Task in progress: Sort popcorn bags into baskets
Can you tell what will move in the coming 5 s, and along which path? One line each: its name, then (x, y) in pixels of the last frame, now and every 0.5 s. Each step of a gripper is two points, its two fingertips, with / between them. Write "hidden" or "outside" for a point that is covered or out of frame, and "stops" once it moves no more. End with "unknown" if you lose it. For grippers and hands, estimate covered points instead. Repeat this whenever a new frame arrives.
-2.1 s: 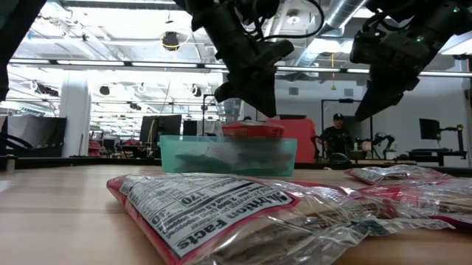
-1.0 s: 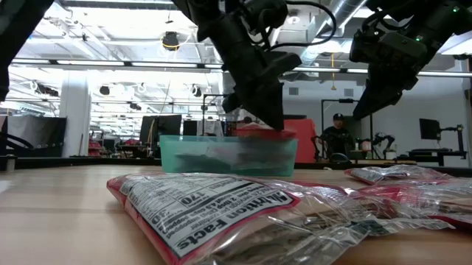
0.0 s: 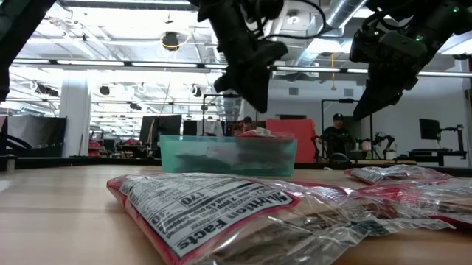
red popcorn bag: (263, 141) (259, 149) stops
red popcorn bag: (398, 176) (398, 176) (398, 176) (397, 176) (386, 176) (370, 176) (370, 176) (367, 176) (364, 176) (360, 169) (353, 159)
robot's left gripper: (265, 112)/(265, 112) (265, 139)/(265, 139) (281, 105)/(281, 105) (299, 37)/(307, 23) (279, 41)/(295, 15) (286, 31)/(303, 2) (308, 110)/(330, 89) (293, 158)/(321, 134) (291, 168)/(320, 146) (298, 164)/(327, 137) (295, 167)/(325, 140)
robot's right gripper: (355, 115)/(355, 120) (355, 116)/(355, 120) (369, 129)/(372, 132) (415, 156)/(427, 160) (402, 172)/(428, 184) (379, 162)/(404, 177) (382, 172)/(401, 186) (378, 170)/(391, 183) (377, 180)/(387, 188) (377, 177)/(377, 177) (363, 154)/(364, 154)

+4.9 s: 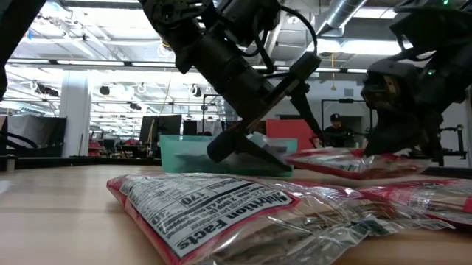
red popcorn bag: (356, 163) (344, 146) (342, 137) (317, 112) (217, 77) (213, 106) (209, 135) (212, 137) (209, 144) (206, 149) (206, 149)
robot's left gripper: (295, 167)/(325, 139) (299, 151)/(326, 125) (314, 134)/(322, 126) (298, 99)/(298, 98) (224, 72)/(224, 71) (210, 109)/(211, 108) (207, 125)/(208, 124) (206, 132)/(208, 130) (199, 134)/(216, 118) (168, 99)/(185, 85) (185, 56)/(187, 13)
robot's right gripper: (365, 158)/(365, 158) (352, 141)/(352, 142) (349, 136)/(351, 139) (346, 85)/(348, 98) (349, 55)/(349, 75) (348, 60)/(349, 77) (349, 64)/(349, 82) (349, 63)/(350, 82) (349, 62)/(350, 82) (354, 71)/(355, 91) (387, 75)/(379, 95)

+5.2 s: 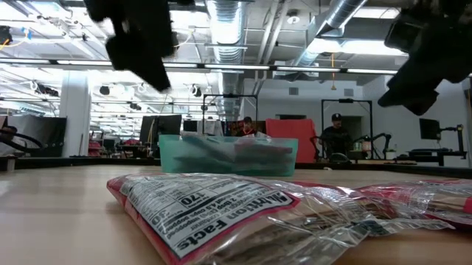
red popcorn bag: (252, 219) (255, 209) (273, 197) (289, 180) (267, 148) (283, 124) (298, 112) (305, 109) (310, 99) (306, 65) (307, 40)
red popcorn bag: (428, 201) (428, 201) (428, 201) (426, 201) (420, 200) stops
robot's left gripper: (177, 87)/(180, 52) (196, 181)/(213, 177) (177, 211)/(184, 211) (208, 187)/(208, 187) (250, 102)/(250, 102) (276, 73)/(276, 73) (287, 63)/(287, 63) (303, 54)/(303, 54) (300, 53)/(306, 49) (273, 30)/(295, 2) (258, 41)/(283, 14)
robot's right gripper: (390, 86)/(381, 104) (396, 114)/(387, 129) (395, 116)/(387, 129) (394, 118)/(386, 130) (357, 69)/(346, 89) (336, 66)/(326, 85) (330, 66)/(319, 84) (326, 81)/(317, 95) (316, 81)/(315, 83) (309, 52)/(308, 51) (316, 35)/(315, 33)

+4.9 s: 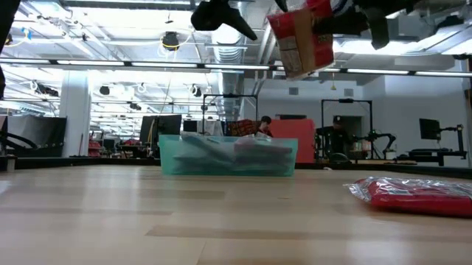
red popcorn bag: (303, 38) (320, 52) (318, 35) (297, 24) (286, 51) (273, 82) (263, 110) (263, 124) (264, 127) (269, 128) (265, 133)
robot's left gripper: (260, 40)/(286, 12) (227, 69)/(249, 51) (265, 77)/(270, 51) (289, 35)/(287, 7) (289, 35)/(288, 22) (279, 58)/(279, 58) (254, 109)/(255, 109) (255, 127)/(255, 127) (251, 131)/(260, 118) (254, 125)/(266, 99) (226, 105)/(242, 81)
robot's right gripper: (312, 31)/(312, 29) (330, 49)/(329, 46) (331, 27)/(329, 25) (309, 22)/(309, 19) (307, 27)/(306, 23) (311, 27)/(310, 21) (316, 26)/(316, 17) (317, 27)/(316, 19) (318, 28)/(318, 22) (325, 26)/(323, 22) (354, 45)/(345, 52)

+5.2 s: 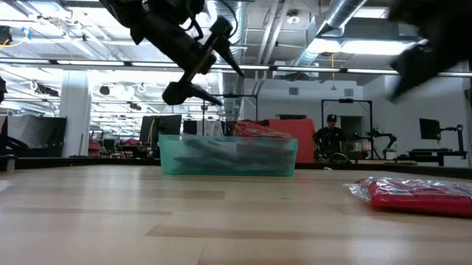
red popcorn bag: (419, 197) (418, 196) (415, 190) (382, 140) (321, 45) (295, 10) (288, 11) (281, 16) (273, 29) (240, 55) (195, 88)
robot's left gripper: (225, 103)/(244, 77) (227, 97)/(248, 66) (227, 95)/(249, 63) (228, 92)/(251, 59) (257, 40)/(271, 9) (269, 7)/outside (271, 6)/outside outside (267, 12)/(267, 11) (233, 63)/(233, 62) (201, 80)/(202, 79)
robot's right gripper: (411, 86)/(392, 99) outside outside (430, 147)/(429, 147) (336, 16)/(336, 16) outside outside (307, 1)/outside (309, 2)/outside (339, 15)/(337, 13) (350, 28)/(350, 28)

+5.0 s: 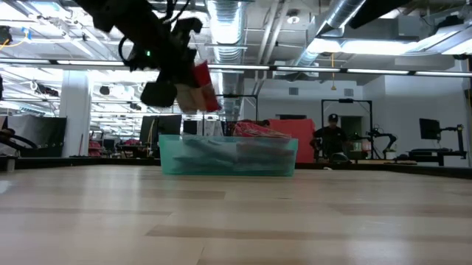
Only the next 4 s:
red popcorn bag: (195, 88) (202, 112) (207, 123) (211, 124) (215, 122) (213, 125) (196, 133) (194, 138) (194, 138)
robot's left gripper: (201, 80)/(202, 79) (211, 108)/(211, 107) (219, 120)/(222, 111) (219, 119)/(231, 93) (224, 118)/(240, 91) (222, 110)/(240, 83) (202, 97)/(224, 71) (215, 58)/(232, 27) outside
robot's right gripper: (350, 28)/(350, 28) (351, 29)/(351, 28) (353, 28)/(353, 29) (356, 26)/(356, 29) (354, 26)/(354, 28) (354, 22)/(354, 26) (347, 15)/(348, 20) outside outside

